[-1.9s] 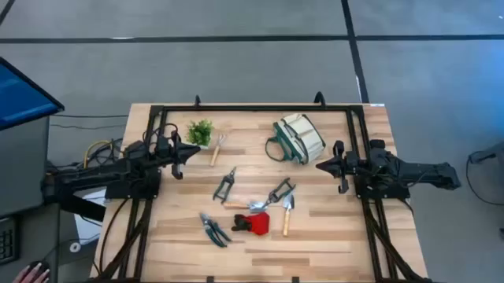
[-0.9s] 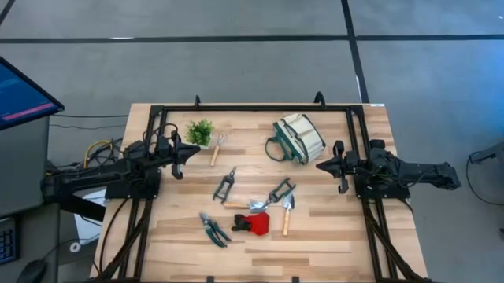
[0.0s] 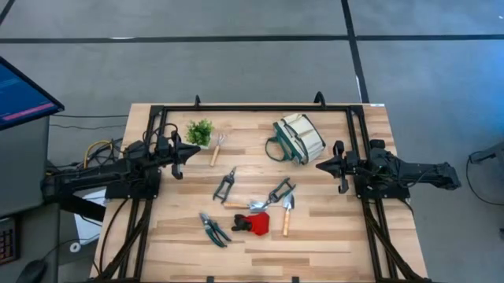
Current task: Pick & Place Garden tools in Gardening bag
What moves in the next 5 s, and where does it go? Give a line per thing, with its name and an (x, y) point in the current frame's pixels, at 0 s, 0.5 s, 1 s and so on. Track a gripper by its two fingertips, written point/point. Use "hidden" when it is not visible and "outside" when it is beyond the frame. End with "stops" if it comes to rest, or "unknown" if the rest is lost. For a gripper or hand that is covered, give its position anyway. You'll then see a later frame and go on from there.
robot's left gripper: (201, 148)/(201, 148) (201, 148)/(201, 148) (201, 148)/(201, 148) (201, 148)/(201, 148) (201, 148)/(201, 148) (201, 148)/(201, 148) (198, 144)/(198, 144) (209, 143)/(209, 143) (213, 138)/(213, 138) stops
robot's right gripper: (316, 165)/(316, 165) (316, 165)/(316, 165) (316, 165)/(316, 165) (316, 165)/(316, 165) (316, 165)/(316, 165) (316, 165)/(316, 165) (317, 163)/(317, 163) (320, 155)/(320, 155) (317, 145)/(317, 145) (293, 142)/(293, 142) (273, 139)/(273, 139)

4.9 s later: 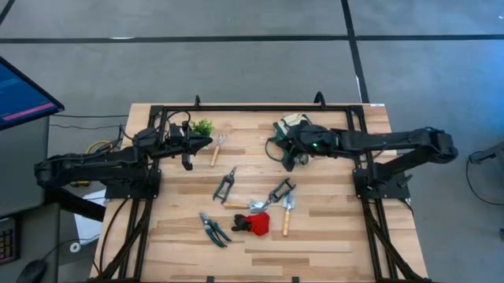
cream and green gardening bag: (298, 139) (298, 139) (298, 139) (298, 139) (298, 139) (298, 139) (298, 139) (293, 138) (277, 144) (255, 160) (259, 152)
robot's right gripper: (276, 142)/(276, 142) (277, 136)/(277, 136) (279, 139)/(279, 139) (277, 146)/(284, 140) (274, 144)/(282, 137) (278, 150)/(285, 145) (280, 146)/(282, 144) (276, 143)/(276, 142) (265, 142)/(265, 142) (256, 148)/(256, 148) (261, 143)/(261, 143)

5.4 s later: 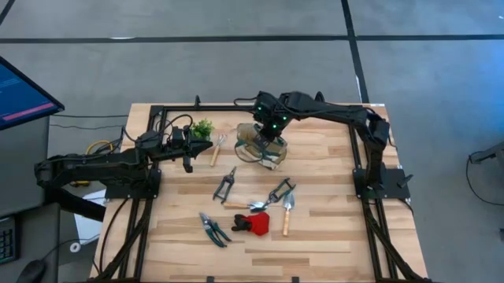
robot's right gripper: (263, 140)/(263, 140) (263, 137)/(264, 136) (268, 136)/(271, 133) (267, 129)/(271, 123) (284, 129)/(289, 122) (286, 123)/(288, 120) (283, 108)/(283, 107) (289, 107)/(289, 107) (291, 118)/(291, 118) (295, 135)/(295, 135) (294, 143)/(295, 143)

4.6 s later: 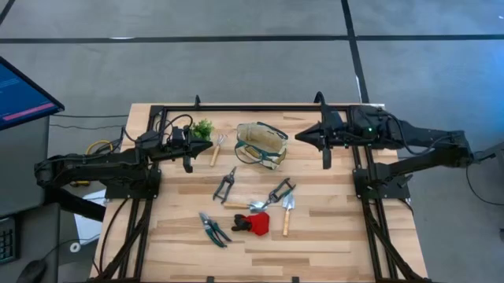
robot's right gripper: (295, 136)/(295, 136) (294, 143)/(295, 143) (295, 144)/(295, 144) (295, 144)/(295, 144) (295, 145)/(295, 145) (284, 166)/(284, 166) (283, 176)/(283, 176) (281, 183)/(281, 183) (286, 191)/(286, 191) (287, 192)/(286, 191) (283, 194)/(283, 188)

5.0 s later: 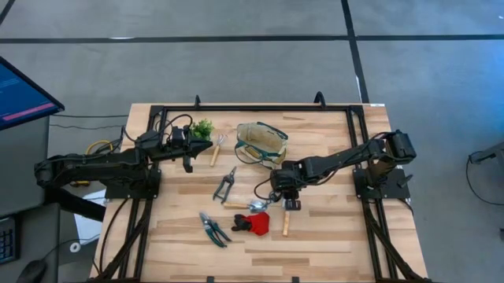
dark green pruning shears: (279, 193) (279, 193) (279, 194) (279, 195) (279, 194) (279, 193) (277, 192) (276, 188) (275, 184) (274, 178) (270, 165)
robot's right gripper: (283, 194)/(283, 188) (287, 194)/(286, 188) (285, 192)/(285, 186) (284, 192)/(284, 186) (286, 196)/(285, 190) (287, 193)/(285, 187) (286, 193)/(284, 187) (285, 190)/(285, 189) (287, 188)/(287, 187) (282, 183)/(282, 182) (275, 170)/(275, 169)

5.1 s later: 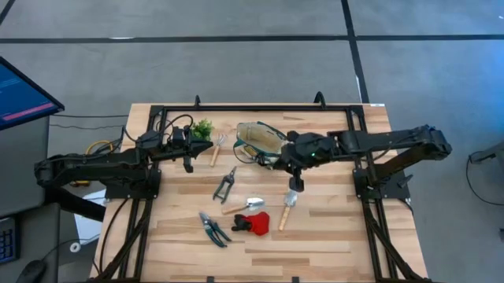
dark green pruning shears: (269, 162) (267, 138) (262, 128) (256, 127) (255, 130) (257, 135) (258, 140) (261, 145) (264, 149) hidden hidden
robot's right gripper: (273, 166)/(273, 165) (272, 145)/(272, 144) (267, 135)/(268, 134) (260, 135)/(260, 134) (258, 139)/(258, 138) (262, 144)/(262, 143) (266, 147)/(267, 147) (265, 152)/(266, 151) (265, 153)/(267, 150) (264, 154)/(268, 148) (260, 150)/(266, 141)

